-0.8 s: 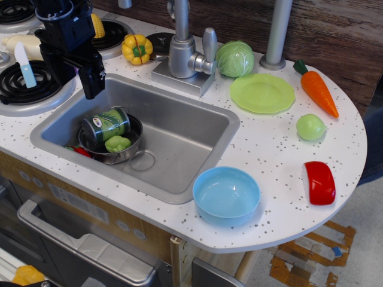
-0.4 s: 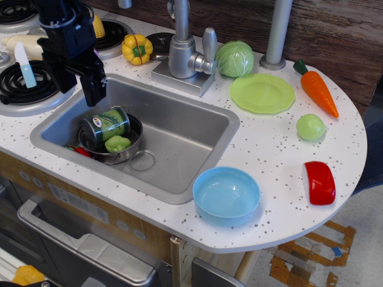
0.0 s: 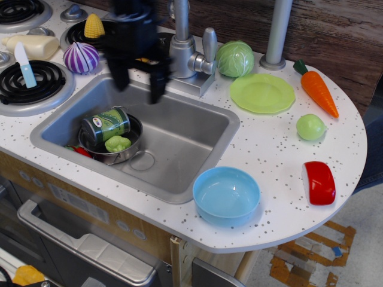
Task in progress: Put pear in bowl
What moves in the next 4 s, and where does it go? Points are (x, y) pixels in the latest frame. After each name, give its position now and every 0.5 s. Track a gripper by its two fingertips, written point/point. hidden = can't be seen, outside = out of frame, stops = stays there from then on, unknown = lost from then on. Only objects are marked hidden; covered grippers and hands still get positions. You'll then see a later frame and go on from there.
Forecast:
light green toy pear: (311, 127) (311, 127) (311, 127) (309, 126) (302, 122) (294, 117) (275, 123) (239, 143) (223, 181)
black robot gripper: (121, 90)/(154, 103) (219, 94)/(254, 109) (291, 105)/(324, 124) (298, 109)/(330, 130) (286, 113)/(318, 132) (275, 118)/(305, 134) (254, 128)/(284, 145) (216, 149)/(249, 168) (205, 164)/(242, 186)

